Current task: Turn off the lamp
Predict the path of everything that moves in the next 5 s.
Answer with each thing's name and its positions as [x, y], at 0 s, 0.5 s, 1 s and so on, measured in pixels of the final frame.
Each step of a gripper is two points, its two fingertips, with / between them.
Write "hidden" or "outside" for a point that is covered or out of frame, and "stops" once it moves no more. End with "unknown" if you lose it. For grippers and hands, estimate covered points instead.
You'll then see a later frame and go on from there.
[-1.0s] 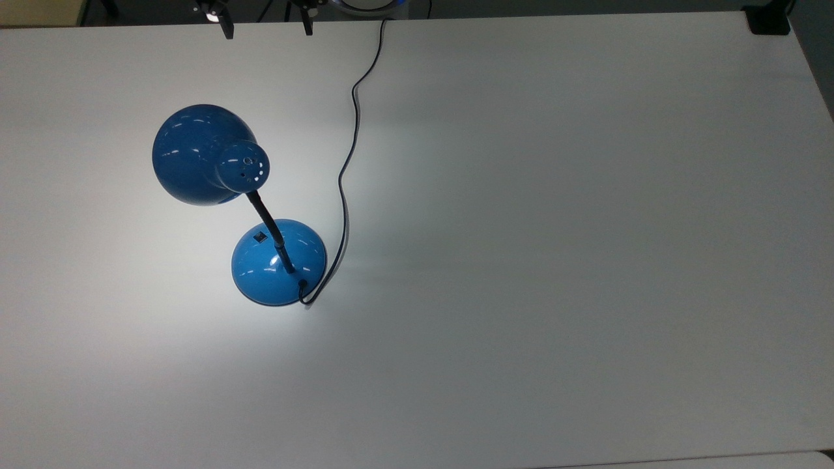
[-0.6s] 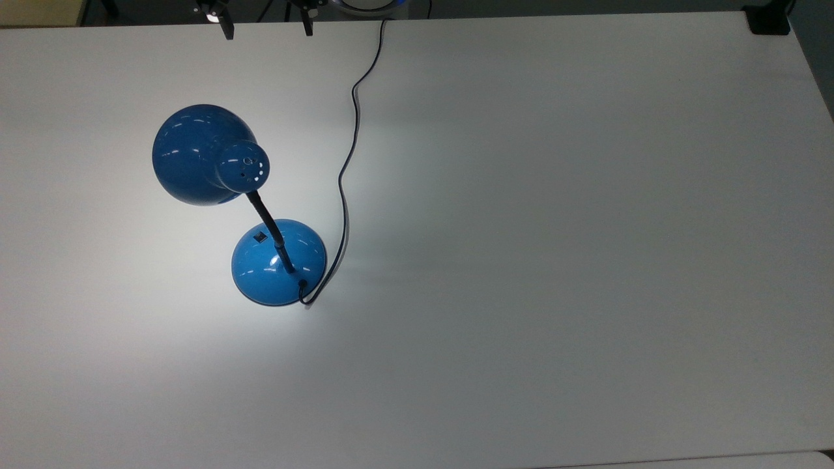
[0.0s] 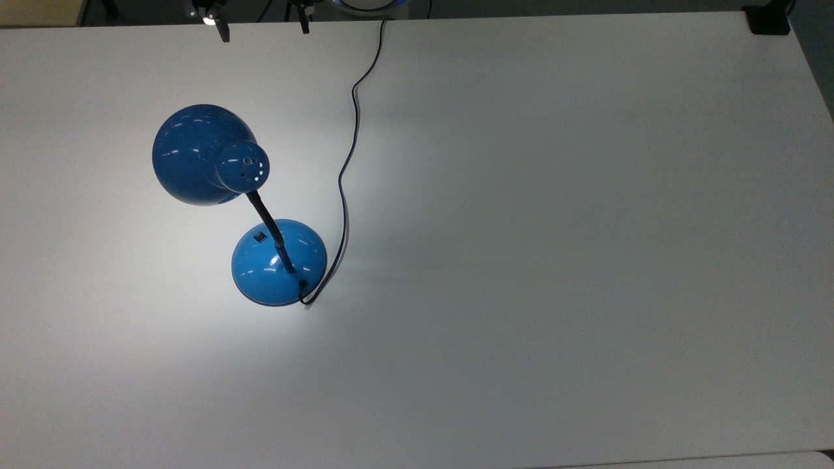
black robot gripper: [225, 40]/[306, 33] [184, 70]/[259, 49] [193, 141]/[239, 129] [220, 196]/[236, 192] [244, 228]/[250, 226] [255, 241]/[262, 238] [258, 243]/[264, 241] [257, 243]/[263, 240] [243, 227]/[257, 224] [195, 147]/[239, 141] [190, 44]/[262, 36]

